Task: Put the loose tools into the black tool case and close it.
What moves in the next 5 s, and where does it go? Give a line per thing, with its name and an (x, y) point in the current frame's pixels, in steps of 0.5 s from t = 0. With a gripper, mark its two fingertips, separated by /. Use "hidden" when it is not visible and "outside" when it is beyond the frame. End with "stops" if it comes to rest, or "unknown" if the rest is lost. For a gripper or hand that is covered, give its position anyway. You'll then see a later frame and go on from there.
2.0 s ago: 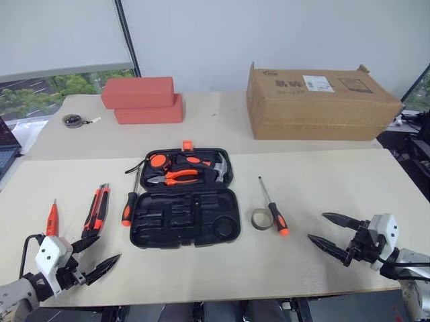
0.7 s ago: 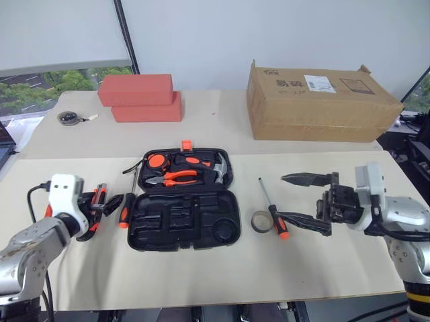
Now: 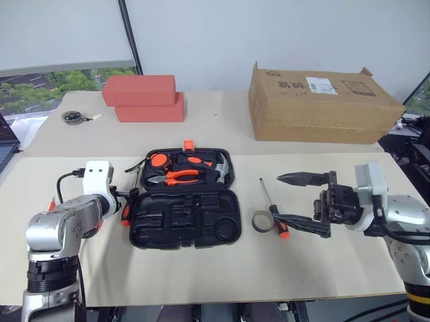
black and orange Phillips screwdriver: (130, 203) (126, 203) (112, 174) (136, 174) (168, 200) (169, 200) (169, 199) (169, 201) (170, 201) (171, 201) (173, 200)
left gripper: (122, 194)/(138, 191) (126, 197)/(134, 197) (112, 165)/(121, 166) (136, 166)/(143, 170) (169, 196)/(171, 203) (170, 195)/(172, 203) (171, 195)/(173, 203) (169, 190)/(171, 199) (167, 194)/(169, 201) (163, 199)/(165, 205) (168, 199)/(169, 204)
right gripper: (276, 178)/(272, 215) (275, 176)/(270, 213) (275, 168)/(269, 206) (278, 175)/(272, 211) (283, 184)/(275, 218) (283, 182)/(275, 216) stops

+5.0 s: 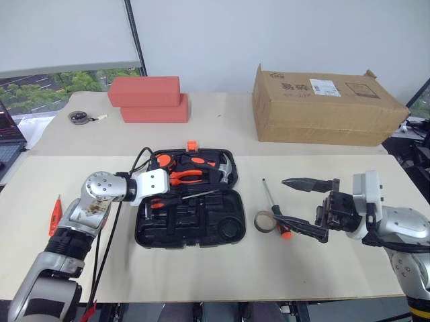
black and orange Phillips screwdriver: (173, 200) (181, 198) (179, 198) (178, 199) (177, 200) (174, 200) (174, 200) (173, 200) (167, 202) stops
black and orange flathead screwdriver: (278, 215) (281, 215) (279, 215) (279, 215) (278, 215) (276, 215) (277, 214) (280, 212) (271, 179) (218, 193) (206, 198)
orange voltage tester pen: (56, 217) (58, 215) (55, 217) (54, 219) (53, 220) hidden hidden hidden hidden (38, 229) hidden
orange and black utility knife: (100, 210) hidden hidden hidden hidden (93, 213) (93, 213) (92, 213) (84, 218) (81, 219) (85, 217)
roll of tape: (265, 221) (267, 221) (266, 221) (265, 221) (265, 221) (263, 221) (262, 221) (261, 221) (257, 221) stops
left gripper: (168, 199)/(169, 204) (176, 196)/(177, 202) (177, 195)/(179, 200) (187, 186)/(188, 194) (196, 177)/(196, 187) (187, 179)/(186, 206) (183, 183)/(183, 217) (181, 182)/(182, 217) (169, 183)/(172, 215) (128, 190)/(138, 221) (123, 189)/(134, 223)
right gripper: (282, 182)/(273, 215) (282, 181)/(273, 215) (282, 181)/(273, 215) (283, 188)/(272, 217) (284, 195)/(270, 220) (287, 197)/(269, 215) (283, 193)/(266, 202) (270, 195)/(265, 199) (257, 164)/(252, 168) (200, 186)/(199, 192) (192, 194)/(191, 199)

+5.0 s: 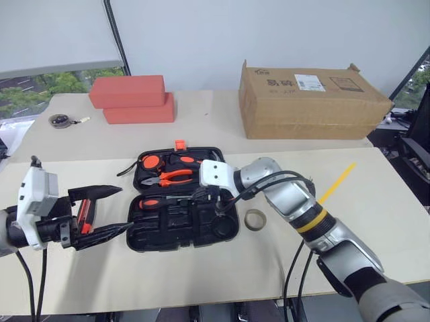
black and orange Phillips screwdriver: (165, 202) (162, 202) (154, 202) (152, 201) (151, 202) (150, 202) (152, 201) (153, 201) (155, 201) (157, 200) (158, 199)
black and orange flathead screwdriver: (206, 198) (200, 200) (187, 202) (180, 198) (184, 204) (187, 209) (190, 209) (191, 209) (192, 209) (195, 208) (196, 208)
orange voltage tester pen: hidden (37, 228) (32, 230) (31, 229) (30, 230) (29, 231) (32, 228) (33, 227) (30, 226) (33, 197) (89, 168)
orange and black utility knife: (85, 217) (82, 218) (78, 219) (78, 218) (77, 219) (76, 219) (77, 217) (77, 217) (79, 216) (82, 214) (82, 212)
roll of tape: (255, 220) (252, 219) (247, 219) (247, 219) (247, 219) (245, 219) (247, 220) (249, 220) (250, 220) (253, 222) (254, 222)
left gripper: (123, 189)/(134, 223) (115, 190)/(124, 224) (114, 190)/(125, 223) (115, 189)/(126, 222) (113, 190)/(124, 222) (111, 193)/(122, 223) (92, 191)/(110, 215) (42, 200)/(71, 206) (15, 222)/(39, 219) (30, 197)/(40, 197) (84, 165)/(92, 171)
right gripper: (192, 194)/(191, 199) (188, 196)/(186, 201) (175, 198)/(173, 203) (161, 193)/(160, 198) (163, 194)/(162, 201) (165, 199)/(164, 203) (176, 197)/(175, 204) (182, 179)/(181, 199) (194, 167)/(192, 202) (201, 167)/(198, 202) (217, 171)/(214, 205)

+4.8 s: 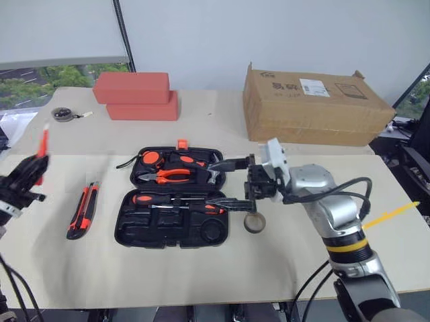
orange voltage tester pen: (42, 157) (160, 184) (161, 193) (159, 201) (157, 209) (148, 211) stops
left gripper: (38, 156)/(49, 156) (155, 180)/(157, 192) (153, 188)/(155, 199) (153, 196)/(153, 207) (152, 203)/(152, 215) (148, 205)/(148, 217) (149, 205)/(148, 223) (147, 185)/(149, 209) (148, 190)/(152, 203) (149, 203)/(153, 205) (150, 201)/(153, 203)
right gripper: (208, 167)/(205, 202) (231, 176)/(226, 209) (245, 181)/(238, 212) (244, 182)/(236, 213) (243, 182)/(234, 213) (239, 183)/(232, 215) (237, 185)/(231, 218) (235, 187)/(229, 219) (235, 189)/(229, 221) (234, 191)/(230, 224) (233, 193)/(229, 225)

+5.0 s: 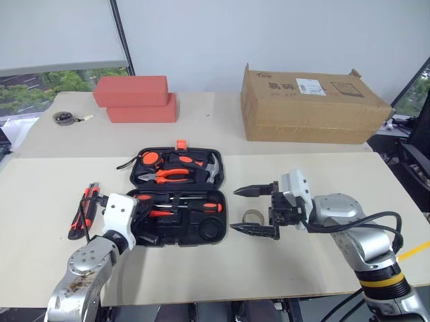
orange and black utility knife: (84, 212) (85, 214) (86, 214) (87, 213) (94, 209) (130, 197) (154, 217) (155, 224) (156, 228) stops
left gripper: (150, 201)/(153, 203) (148, 201)/(152, 203) (112, 197)/(119, 197) (66, 201)/(82, 198) (86, 213)/(103, 215) (122, 197)/(135, 208) (145, 209)/(152, 232) (147, 208)/(149, 239) (149, 197)/(147, 237) (160, 205)/(162, 233) (163, 212)/(167, 225)
right gripper: (233, 193)/(229, 225) (233, 190)/(229, 223) (230, 187)/(226, 220) (226, 182)/(222, 215) (226, 181)/(222, 214) (230, 180)/(227, 212) (233, 181)/(230, 214) stops

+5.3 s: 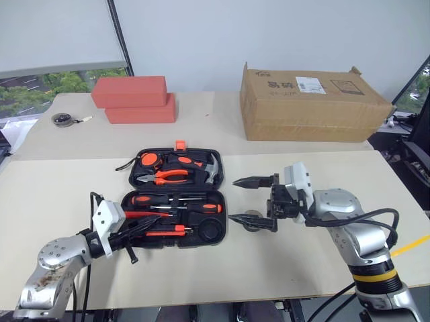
roll of tape: (253, 221) (255, 221) (256, 221) (254, 222) (252, 221) (252, 221) (251, 222) (253, 223) (250, 223) (242, 221) (221, 226)
left gripper: (159, 215)/(162, 217) (165, 211)/(168, 213) (172, 198)/(175, 201) (173, 217)/(175, 220) (173, 220)/(175, 223) (172, 221)/(174, 224) (168, 220)/(170, 223) (162, 209)/(163, 221) (167, 204)/(167, 246) (161, 209)/(160, 248) (150, 211)/(153, 250)
right gripper: (232, 183)/(228, 216) (232, 182)/(228, 215) (232, 181)/(227, 214) (232, 181)/(227, 214) (233, 181)/(227, 214) (234, 184)/(229, 216) (238, 191)/(233, 223) (248, 214)/(245, 243) (246, 228)/(245, 241) (239, 227)/(237, 231) (219, 233)/(217, 237)

